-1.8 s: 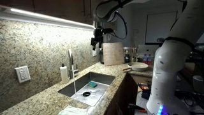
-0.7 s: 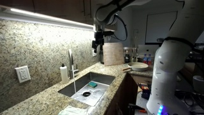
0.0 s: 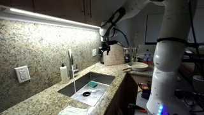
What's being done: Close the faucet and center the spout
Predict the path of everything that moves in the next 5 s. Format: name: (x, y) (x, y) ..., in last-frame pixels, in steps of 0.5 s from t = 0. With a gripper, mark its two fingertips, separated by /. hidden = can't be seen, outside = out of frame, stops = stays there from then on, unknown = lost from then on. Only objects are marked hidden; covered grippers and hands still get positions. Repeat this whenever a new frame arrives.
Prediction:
gripper: (107, 55)/(102, 57) (107, 56)/(101, 59) (105, 59)/(99, 61) (99, 61)/(94, 62) (97, 61)/(92, 62) (94, 62)/(89, 62) (91, 61)/(85, 62) (89, 60)/(83, 61) (86, 61)/(81, 62) stops

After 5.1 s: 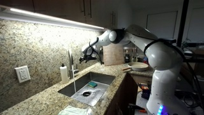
gripper: (86, 63)/(80, 63) (87, 62)/(82, 62) (80, 66)/(75, 66) (80, 65)/(75, 66) (80, 64)/(74, 64) (81, 64)/(75, 64) (82, 59)/(76, 59) (87, 56)/(81, 55) (95, 67)/(89, 67) (95, 65)/(89, 65) (96, 65)/(90, 65)

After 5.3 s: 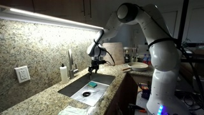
gripper: (96, 73)/(91, 75) (90, 84)/(86, 88) (85, 84)/(83, 90) (82, 78)/(80, 84) (83, 70)/(81, 76) (82, 64)/(78, 70) (77, 55)/(71, 59) (76, 55)/(71, 59) (77, 58)/(71, 62) (84, 56)/(77, 59) (88, 55)/(82, 57)

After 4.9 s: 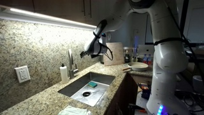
gripper: (88, 55)/(81, 57) (89, 62)/(83, 65) (94, 72)/(89, 75) (88, 69)/(83, 73) (84, 58)/(79, 62) (81, 58)/(76, 61) (79, 55)/(74, 58) (78, 54)/(72, 57) (83, 54)/(76, 55) (82, 56)/(75, 58) (76, 58)/(69, 60)

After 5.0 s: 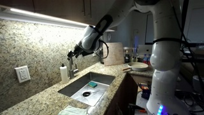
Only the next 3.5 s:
curved metal faucet spout: (71, 58) (71, 58) (71, 58) (71, 58) (74, 58) (76, 57) stops
gripper: (76, 58)/(69, 60) (78, 56)/(71, 58) (77, 58)/(70, 59) (77, 58)/(70, 59) (81, 57)/(75, 57) (85, 56)/(78, 56) (86, 56)/(79, 56) (93, 65)/(86, 66)

